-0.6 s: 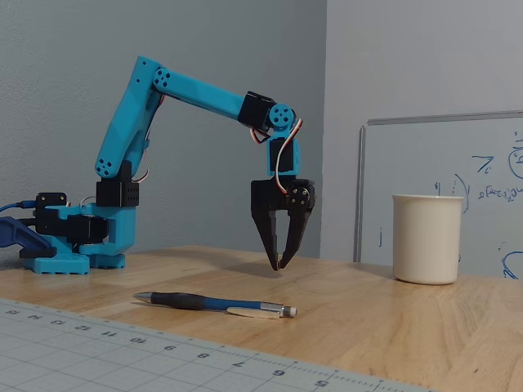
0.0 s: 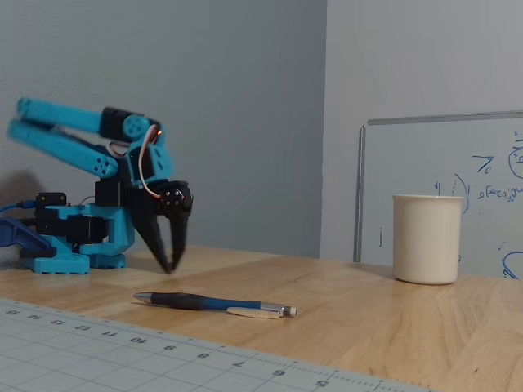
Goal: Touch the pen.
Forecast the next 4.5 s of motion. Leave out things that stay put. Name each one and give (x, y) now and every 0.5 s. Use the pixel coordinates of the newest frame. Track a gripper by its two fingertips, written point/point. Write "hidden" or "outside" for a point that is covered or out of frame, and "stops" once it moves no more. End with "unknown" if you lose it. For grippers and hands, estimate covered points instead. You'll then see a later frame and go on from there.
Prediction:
black robot gripper: (168, 274)/(173, 270) (179, 263)/(183, 260) (189, 253)/(193, 249) (205, 239)/(209, 235) (245, 214)/(249, 209) (261, 235)/(265, 232) (247, 293)/(252, 292) (243, 308)/(248, 307) (240, 309)/(244, 308) (234, 310)/(238, 310)

